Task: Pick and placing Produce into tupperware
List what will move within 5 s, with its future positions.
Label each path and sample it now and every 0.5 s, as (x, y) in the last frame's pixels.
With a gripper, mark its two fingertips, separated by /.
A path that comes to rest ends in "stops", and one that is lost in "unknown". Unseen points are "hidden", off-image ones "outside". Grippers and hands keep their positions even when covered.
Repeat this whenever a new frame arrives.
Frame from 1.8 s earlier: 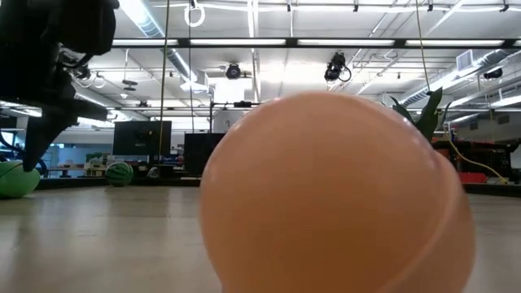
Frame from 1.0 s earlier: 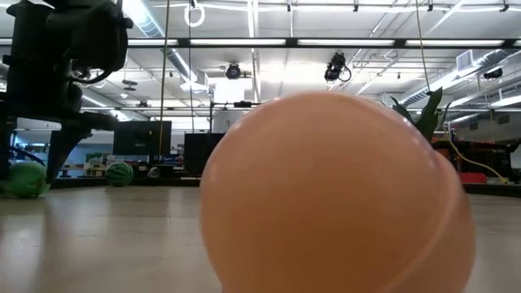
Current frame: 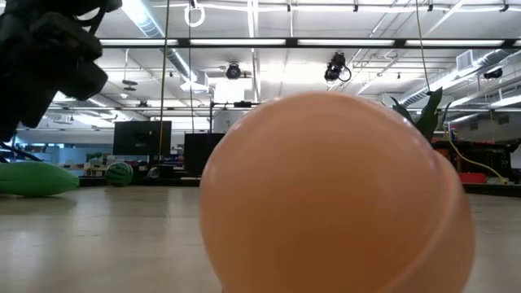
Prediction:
green toy corn: (29, 178) (29, 178) (29, 178) (29, 178) (29, 178) (29, 178) (29, 178) (42, 171) (106, 133) (169, 94) (228, 79)
robot's left gripper: (1, 139)/(27, 126) (11, 140)/(7, 132) (19, 141)/(13, 134) (24, 141)/(16, 133) (37, 146)/(27, 138) (53, 171)/(34, 170) (51, 187)/(30, 192) (48, 194)/(37, 197) (56, 191)/(46, 194) (150, 123)/(151, 116) (247, 75)/(255, 66)

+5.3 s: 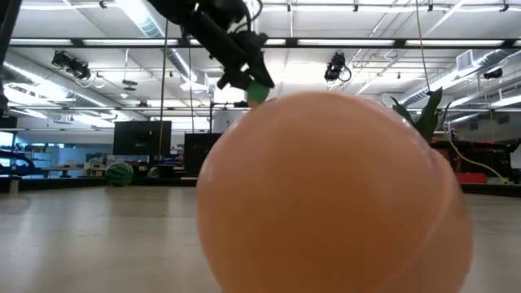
robot's left gripper: (264, 94)/(273, 87) (272, 131)/(281, 126) (267, 153)/(277, 150) (263, 158)/(277, 154) (262, 136)/(274, 131) (231, 73)/(237, 68) (163, 69)/(166, 67) (143, 36)/(143, 35) outside outside outside

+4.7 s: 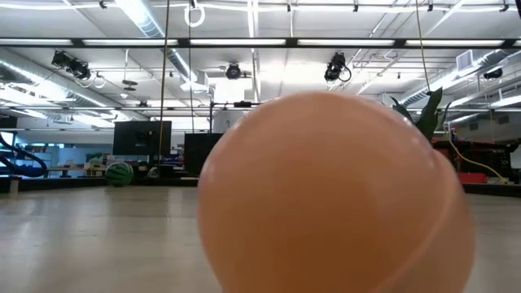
orange toy peach: (337, 215) (337, 215) (337, 215) (337, 215) (352, 215) (371, 216) (397, 213) (412, 206) (395, 203) (283, 145) (177, 112)
robot's right gripper: outside outside outside outside outside/(244, 4) (467, 58)/(215, 81) (517, 180)/(208, 131) outside/(274, 249) outside/(257, 241) (386, 279)/(212, 210) (230, 214)/(177, 181)

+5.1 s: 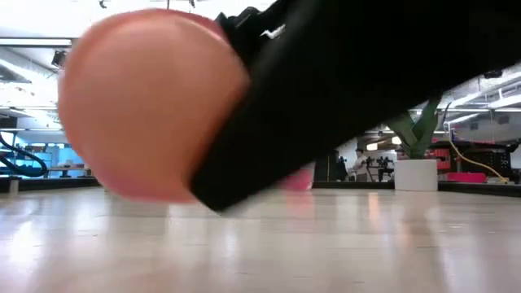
orange toy peach: (156, 106) (134, 87) (168, 65) (236, 55) (279, 94) (290, 130) (293, 142) (300, 164) (301, 168) stops
robot's left gripper: outside outside outside outside outside outside outside outside (175, 6)/(175, 6) (146, 55)/(147, 55) (141, 79)/(146, 80)
robot's right gripper: (195, 190)/(165, 173) (124, 116)/(150, 130) (157, 75)/(177, 90) (226, 60)/(241, 69) (273, 101)/(287, 102) (283, 135)/(298, 136) (288, 148)/(303, 150) (287, 147)/(306, 149) (292, 101)/(306, 106) (304, 53)/(305, 54) (308, 34)/(308, 35)

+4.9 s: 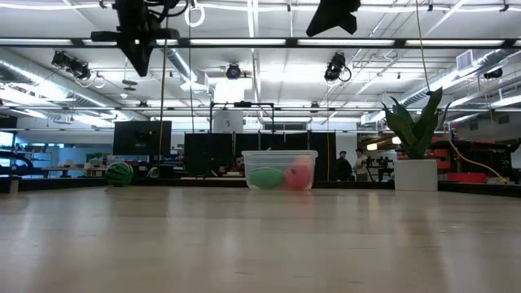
robot's left gripper: (143, 76)/(145, 75) (119, 98)/(134, 101) (115, 103)/(131, 106) (112, 101)/(129, 104) (113, 101)/(135, 105) (106, 123)/(137, 135) (109, 146)/(136, 157) (104, 161)/(132, 174) (101, 161)/(130, 176) (102, 162)/(132, 176) (101, 170)/(129, 185)
robot's right gripper: (308, 35)/(308, 35) (307, 29)/(307, 29) (305, 23)/(305, 25) (305, 23)/(305, 25) (305, 23)/(305, 25) (305, 23)/(305, 25) (306, 32)/(306, 34) stops

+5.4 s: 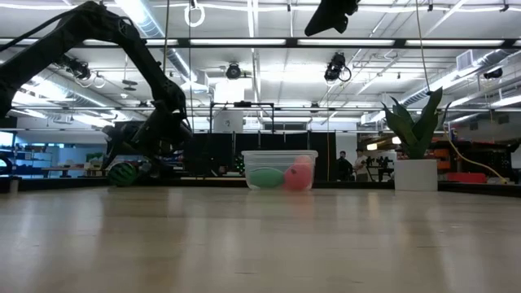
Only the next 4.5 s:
striped toy watermelon: (122, 174) (114, 174) (113, 174) (113, 174) (115, 174) (122, 175) (135, 174) (155, 163) (186, 148) (224, 133)
robot's left gripper: (102, 170)/(130, 185) (100, 169)/(128, 185) (99, 168)/(126, 182) (98, 169)/(123, 182) (101, 170)/(120, 181) (106, 171)/(126, 182) (123, 173)/(144, 183) (139, 166)/(160, 172) (183, 146)/(203, 142) (219, 138)/(239, 130)

